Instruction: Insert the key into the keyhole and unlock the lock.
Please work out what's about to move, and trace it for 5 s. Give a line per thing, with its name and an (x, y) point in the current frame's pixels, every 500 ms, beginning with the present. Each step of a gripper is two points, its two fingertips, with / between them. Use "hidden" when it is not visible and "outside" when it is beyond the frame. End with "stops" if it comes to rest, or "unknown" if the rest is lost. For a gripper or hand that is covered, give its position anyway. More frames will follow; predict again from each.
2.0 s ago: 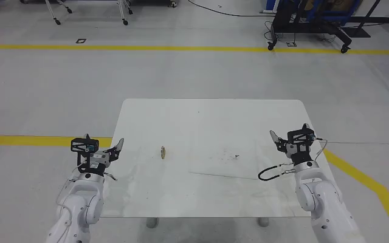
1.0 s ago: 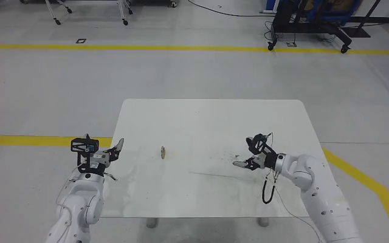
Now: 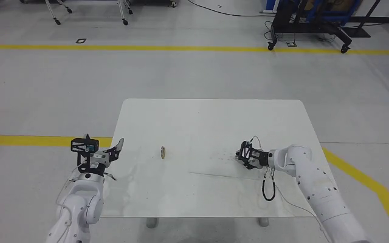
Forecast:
small metal key: (237, 156) (239, 154) (241, 151) (229, 144) (219, 141) (211, 142) (201, 143) (200, 142) (202, 141) (204, 139) (207, 137)
robot's left gripper: (87, 135)/(126, 140) (87, 135)/(126, 140) (88, 135)/(126, 140) (88, 135)/(126, 140) (90, 134)/(127, 138) (171, 124)/(164, 128) (189, 136)/(178, 138) (199, 138)/(200, 142) (197, 136)/(199, 145) (193, 134)/(197, 145) (196, 136)/(201, 149)
robot's right gripper: (235, 161)/(237, 155) (237, 154)/(238, 154) (240, 152)/(240, 152) (226, 143)/(226, 143) (223, 142)/(223, 141) (204, 142)/(204, 142) (201, 143)/(201, 143) (202, 143)/(202, 143) (206, 140)/(206, 140) (206, 140)/(206, 140) (207, 137)/(207, 137)

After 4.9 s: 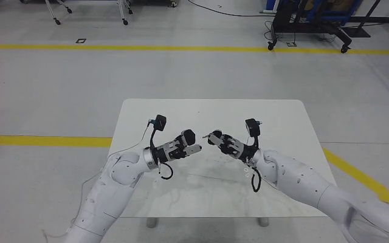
small metal key: (207, 136) (204, 138) (202, 140) (200, 139) (198, 138) (199, 150) (200, 155) (202, 155) (208, 150) (211, 147) (211, 147)
robot's left gripper: (194, 135)/(199, 149) (200, 137)/(203, 144) (201, 139)/(202, 140) (201, 139)/(201, 139) (195, 137)/(195, 137) (198, 151)/(199, 151) (200, 157)/(200, 157) (199, 154)/(199, 154) (159, 125)/(171, 138) (144, 142)/(170, 160) (156, 145)/(169, 153)
robot's right gripper: (209, 136)/(209, 135) (204, 137)/(204, 137) (203, 140)/(203, 139) (203, 140)/(203, 139) (209, 149)/(206, 134) (209, 164)/(209, 144) (200, 162)/(201, 154) (201, 157)/(201, 157) (213, 148)/(213, 148) stops

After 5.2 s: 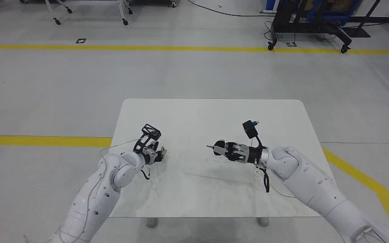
small metal key: (211, 147) (211, 147) (211, 147) (213, 137) (214, 128) (218, 123) (218, 122) (205, 123) (202, 126) (203, 127) (203, 129)
brass padlock: (163, 152) (163, 153) (170, 151) (178, 146) (186, 141) (199, 132) (199, 131) (199, 135) (190, 128) (187, 123) (188, 123)
robot's left gripper: (157, 146)/(168, 152) (163, 149)/(163, 149) (170, 146)/(170, 146) (184, 138)/(184, 138) (186, 136)/(186, 135) (201, 131)/(201, 131) (201, 129)/(201, 129) (202, 133)/(201, 133) (195, 124)/(195, 123) (191, 118)/(191, 118) (192, 119)/(192, 119)
robot's right gripper: (212, 148)/(212, 148) (212, 148)/(212, 148) (212, 148)/(212, 148) (214, 133)/(214, 133) (216, 127)/(216, 126) (219, 124)/(219, 124) (219, 123)/(219, 123) (206, 125)/(206, 125) (204, 127)/(204, 127) (204, 131)/(204, 131) (204, 131)/(204, 131)

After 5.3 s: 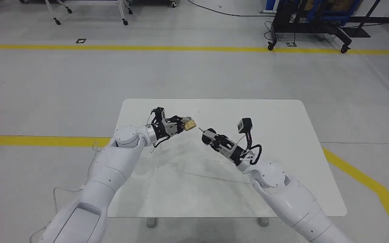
brass padlock: (189, 123) (193, 124) (195, 126) (195, 126) (198, 126) stops
robot's left gripper: (192, 119)/(192, 119) (195, 120)/(195, 120) (197, 121)/(197, 121) (198, 122)/(198, 122) (199, 123)/(199, 123) (199, 123)/(199, 122) (199, 124)/(199, 123) (199, 124)/(199, 124) (199, 124)/(199, 124) (201, 126)/(201, 126) (201, 127)/(202, 127)

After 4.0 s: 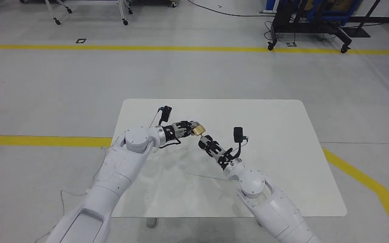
small metal key: (202, 136) (202, 136) (202, 135) (202, 135) (202, 135) (202, 135) (201, 134) (199, 128) stops
brass padlock: (198, 128) (198, 128) (198, 129) (198, 129) (197, 129) (197, 129) (197, 130) (195, 122) stops
robot's left gripper: (199, 124)/(199, 124) (201, 126)/(201, 126) (201, 127)/(202, 127) (199, 125)/(199, 125) (199, 127)/(199, 127) (199, 126)/(199, 126) (201, 127)/(201, 127) (198, 118)/(198, 118) stops
robot's right gripper: (201, 137)/(201, 137) (201, 136)/(201, 136) (202, 135)/(202, 135) (204, 130)/(210, 143) (212, 128)/(213, 140) (203, 135)/(203, 136) (204, 132)/(204, 132) (206, 127)/(205, 134) (211, 125)/(201, 144) (201, 130)/(199, 133) (202, 127)/(200, 131)

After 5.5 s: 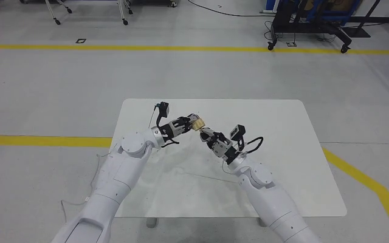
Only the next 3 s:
small metal key: (201, 129) (207, 128) (206, 127) (197, 136) (208, 158) (208, 162) (207, 162)
brass padlock: (197, 123) (201, 122) (199, 121) (197, 127) (206, 150) (207, 155) (207, 154)
robot's left gripper: (199, 118)/(199, 117) (201, 118)/(201, 118) (199, 116)/(199, 116) (198, 117)/(198, 116) (209, 146)/(210, 146) (201, 149)/(217, 148) (174, 107)/(194, 106)
robot's right gripper: (203, 127)/(203, 127) (208, 125)/(208, 125) (209, 124)/(208, 125) (237, 112)/(217, 130) (284, 107)/(259, 118) (284, 107)/(259, 118) (320, 101)/(291, 106)

